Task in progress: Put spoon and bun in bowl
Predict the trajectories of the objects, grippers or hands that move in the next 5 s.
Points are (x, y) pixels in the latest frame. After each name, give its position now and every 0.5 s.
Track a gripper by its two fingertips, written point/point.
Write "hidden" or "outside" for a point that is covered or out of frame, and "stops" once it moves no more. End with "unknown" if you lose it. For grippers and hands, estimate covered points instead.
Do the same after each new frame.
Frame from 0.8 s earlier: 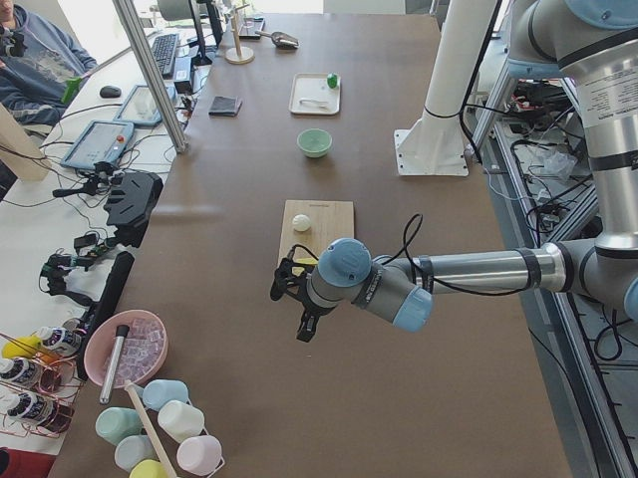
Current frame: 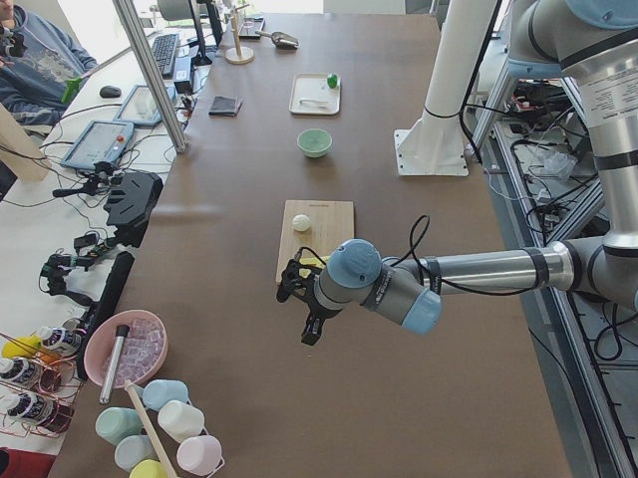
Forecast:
white spoon: (314, 103) (314, 103) (314, 103) (314, 103) (314, 103) (314, 103) (314, 103) (314, 103) (314, 103) (312, 107) (310, 117)
left gripper: (307, 345)/(311, 341) (303, 340)/(307, 336) (300, 335)/(304, 331) (292, 321)/(296, 317) (278, 284)/(281, 280) (273, 253)/(276, 249) (271, 231)/(273, 228) (274, 230)/(276, 227) (277, 229)/(279, 226) (288, 231)/(290, 225) (298, 229)/(300, 223)
right gripper: outside outside outside outside (324, 24)/(325, 22) (317, 61)/(318, 58) (311, 88)/(312, 85) (311, 95)/(311, 92) (310, 101)/(310, 98) (307, 108)/(308, 105) (306, 119)/(307, 116)

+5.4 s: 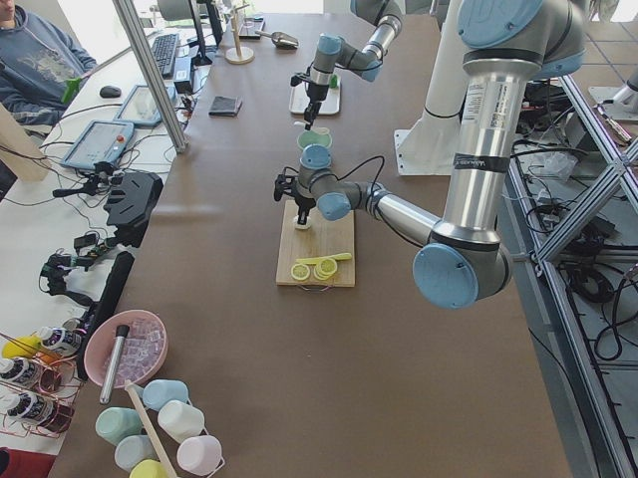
white bun: (301, 223) (303, 171) (307, 150) (313, 147) stops
left gripper: (301, 225)/(303, 219) (304, 175)/(305, 169) (307, 153)/(308, 147) (311, 147)/(312, 142) (282, 198)/(284, 195) (266, 244)/(269, 241) (269, 282)/(273, 279) (273, 320)/(277, 316) (276, 336)/(280, 332) stops
right gripper: (307, 129)/(308, 126) (304, 121)/(305, 118) (302, 100)/(303, 97) (300, 73)/(301, 70) (306, 48)/(307, 45) (311, 29)/(312, 26) (318, 19)/(319, 16) (324, 8)/(325, 6) outside outside outside

